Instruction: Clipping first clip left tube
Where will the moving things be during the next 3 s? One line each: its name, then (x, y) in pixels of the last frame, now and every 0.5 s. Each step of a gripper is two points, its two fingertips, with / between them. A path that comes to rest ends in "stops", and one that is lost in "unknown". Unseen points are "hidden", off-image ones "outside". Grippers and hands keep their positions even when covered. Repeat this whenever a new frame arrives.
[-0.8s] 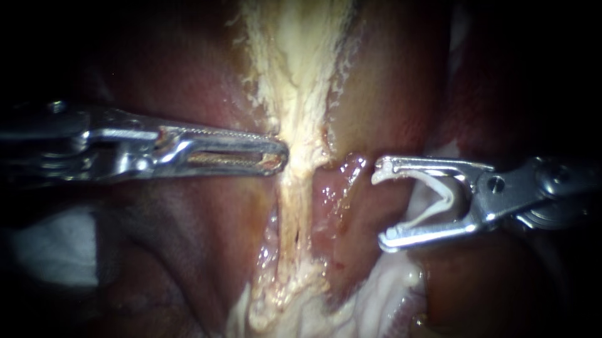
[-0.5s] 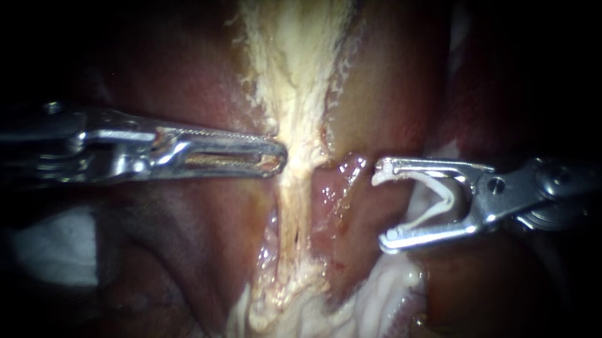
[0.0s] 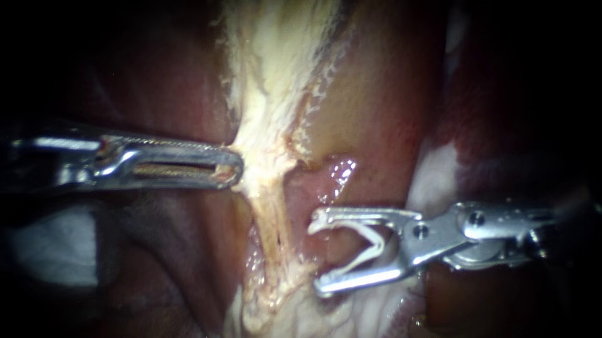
white surgical clip: (352, 248) (327, 253) (302, 259) (277, 264) (263, 282) (257, 292) (254, 289)
left gripper: (242, 171)/(237, 162) (241, 175)/(237, 167) stops
right gripper: (313, 217)/(318, 289) (289, 224)/(294, 294) (266, 231)/(270, 299) (242, 238)/(246, 303) (230, 256)/(238, 321) (224, 271)/(233, 330) (221, 279)/(226, 310)

